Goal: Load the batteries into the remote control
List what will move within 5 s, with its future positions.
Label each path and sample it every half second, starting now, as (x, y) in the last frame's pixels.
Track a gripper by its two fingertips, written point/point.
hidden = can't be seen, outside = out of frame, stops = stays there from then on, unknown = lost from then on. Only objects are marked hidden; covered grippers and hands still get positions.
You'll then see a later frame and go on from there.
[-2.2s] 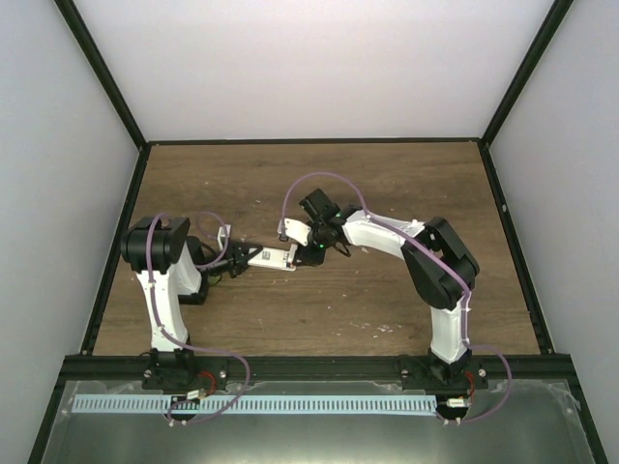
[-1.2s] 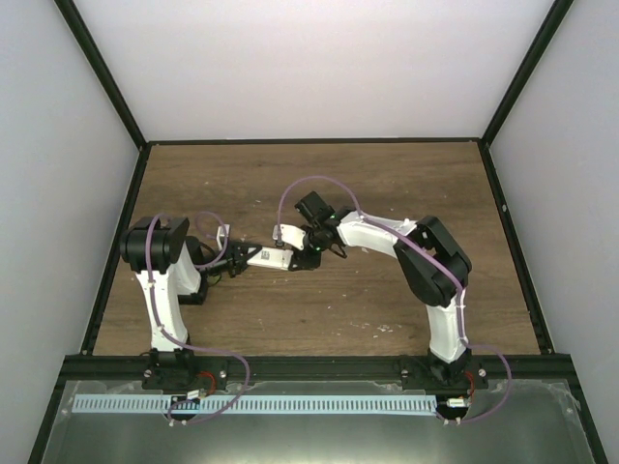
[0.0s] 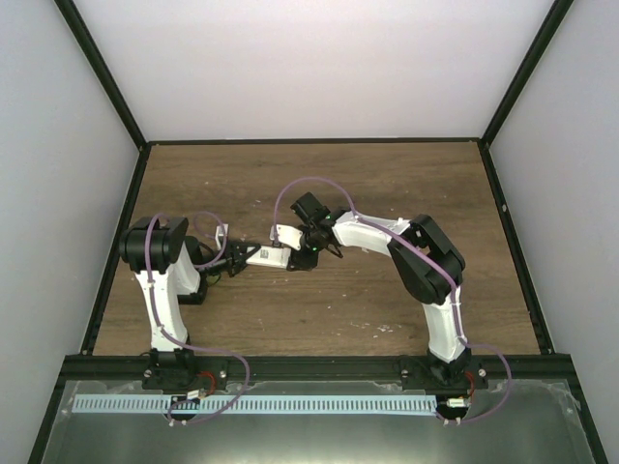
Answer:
robot's right gripper: (288, 268)/(291, 249) (287, 267)/(291, 243) (286, 265)/(290, 240) (291, 254)/(296, 230) (289, 252)/(295, 228) (287, 251)/(293, 228) (287, 250)/(294, 227) stops

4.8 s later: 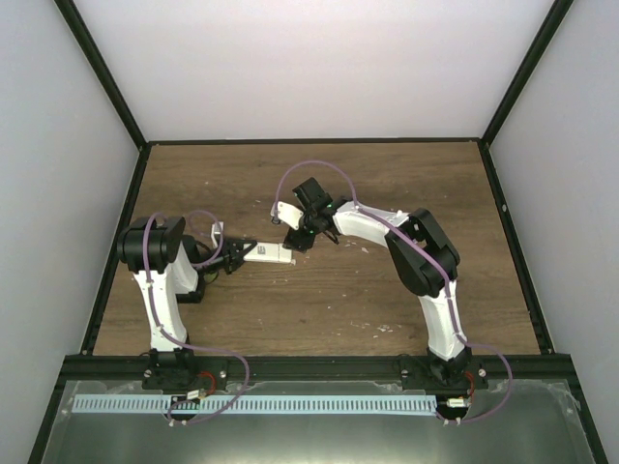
robot's right gripper: (285, 247)/(292, 224) (284, 246)/(292, 224) (284, 246)/(292, 224) (285, 248)/(293, 226) (288, 246)/(296, 224) (287, 245)/(296, 225) (287, 248)/(296, 228) (295, 230)/(307, 211) (302, 262)/(308, 240) (293, 275)/(295, 252) (293, 272)/(295, 254)

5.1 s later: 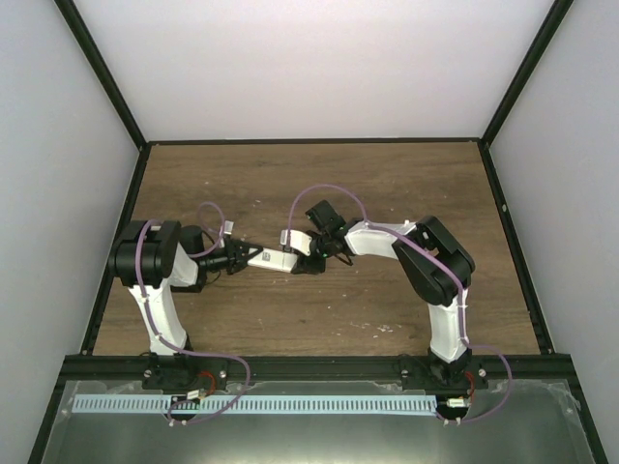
white remote control: (272, 259) (271, 258) (270, 257) (270, 257) (271, 248) (274, 233) (276, 230) (277, 228) (277, 229) (277, 231) (282, 241)
white battery cover: (290, 263) (289, 261) (288, 260) (288, 260) (290, 250) (294, 233) (296, 231) (298, 230) (297, 231) (298, 234) (302, 246)
robot's left gripper: (262, 251)/(262, 249) (262, 251)/(262, 249) (260, 249)/(261, 247) (261, 250)/(262, 248) (260, 240)/(260, 238) (267, 226)/(266, 223) (267, 226)/(266, 223) (267, 221)/(266, 218) (267, 221)/(266, 218) (267, 222)/(267, 220) (272, 231)/(272, 228)
robot's right gripper: (293, 271)/(295, 254) (291, 270)/(293, 254) (289, 268)/(292, 252) (281, 266)/(285, 241) (285, 196)/(304, 168) (306, 173)/(338, 152) (319, 212)/(349, 200) (307, 244)/(338, 230) (308, 238)/(339, 222) (326, 236)/(356, 222) (323, 215)/(343, 206)

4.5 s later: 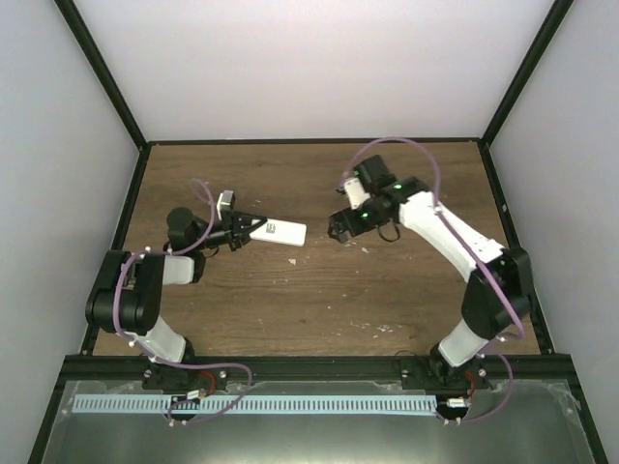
white remote control: (278, 231) (282, 242) (287, 252) (287, 255) (287, 256) (287, 256) (288, 255) (288, 253) (298, 253) (321, 249) (372, 232)
white battery cover: (298, 234) (303, 247) (307, 260) (308, 264) (308, 265) (308, 266) (308, 265) (308, 265) (315, 264) (322, 265) hidden
robot's left gripper: (267, 223)/(267, 220) (273, 232)/(273, 229) (279, 240)/(278, 238) (280, 244)/(279, 241) (280, 244)/(280, 241) (280, 243)/(280, 241) (280, 243)/(280, 241) (281, 240)/(281, 238) (270, 221)/(271, 218) (239, 198)/(247, 196) (221, 192)/(232, 190)
robot's right gripper: (329, 234)/(359, 221) (322, 216)/(340, 207) (307, 232)/(317, 231) (297, 243)/(302, 243) (295, 252)/(299, 253) (292, 257)/(295, 259) (292, 257)/(294, 258) (293, 256)/(294, 257) (293, 250)/(294, 250) (326, 254)/(329, 252) (375, 239)/(380, 237)

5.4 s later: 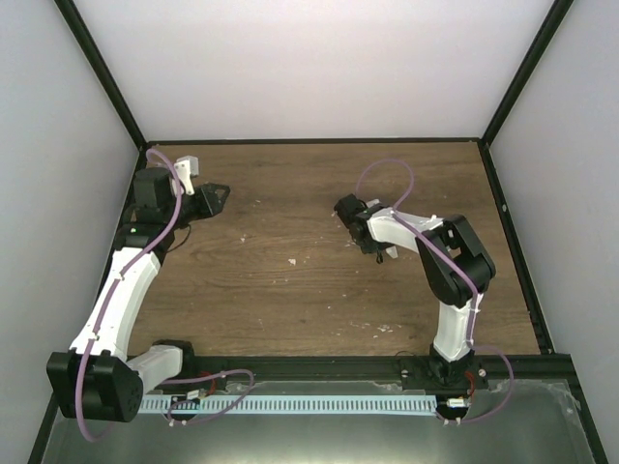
robot's left gripper: (218, 191)/(230, 189) (216, 192)/(228, 189) (190, 168)/(213, 163) (178, 163)/(203, 157) stops
robot's right gripper: (385, 239)/(391, 237) (372, 241)/(395, 234) (343, 203)/(380, 197) (349, 164)/(389, 159) (353, 164)/(395, 159) stops

